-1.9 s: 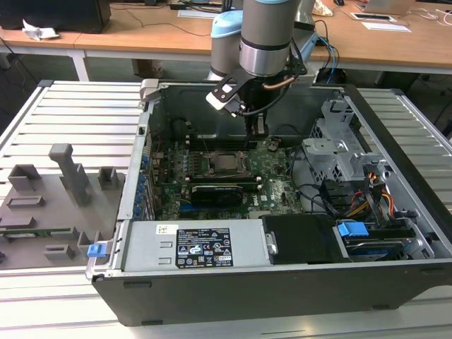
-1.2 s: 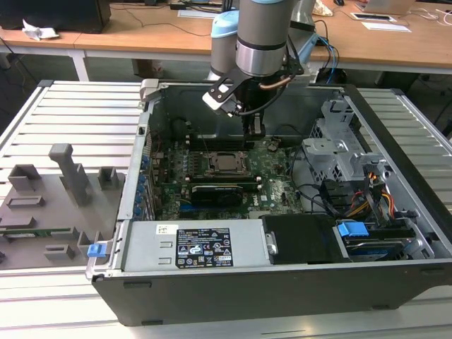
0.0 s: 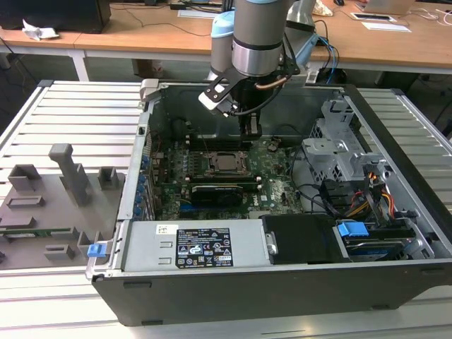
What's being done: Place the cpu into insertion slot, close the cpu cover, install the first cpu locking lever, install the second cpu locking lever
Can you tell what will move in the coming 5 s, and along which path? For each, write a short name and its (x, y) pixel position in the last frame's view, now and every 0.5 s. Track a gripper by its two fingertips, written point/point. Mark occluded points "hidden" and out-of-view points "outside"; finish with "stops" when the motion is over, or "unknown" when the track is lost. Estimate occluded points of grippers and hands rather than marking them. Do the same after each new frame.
metal cpu locking lever: (243, 143) (242, 143) (241, 143) (239, 143) (238, 144) (236, 144) (234, 145) (231, 147) (228, 149) (227, 152) (226, 153)
gripper: (245, 148)/(245, 148) (244, 149)/(244, 148) (243, 149)/(243, 149) (241, 149)/(241, 149) (239, 150)/(239, 149) (236, 150)/(236, 150) (234, 152)/(234, 151) (231, 155)/(231, 155) (225, 158)/(225, 157) (222, 161)/(222, 161) (220, 162)/(220, 162)

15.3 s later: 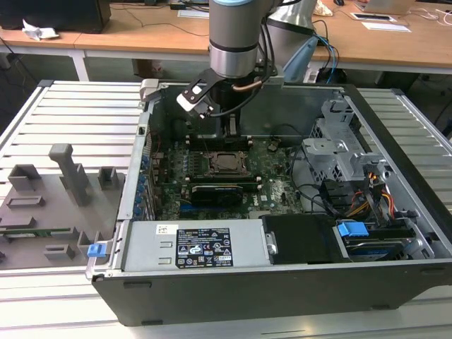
gripper: (228, 151)/(228, 150) (228, 146)/(228, 146) (229, 141)/(229, 141) stops

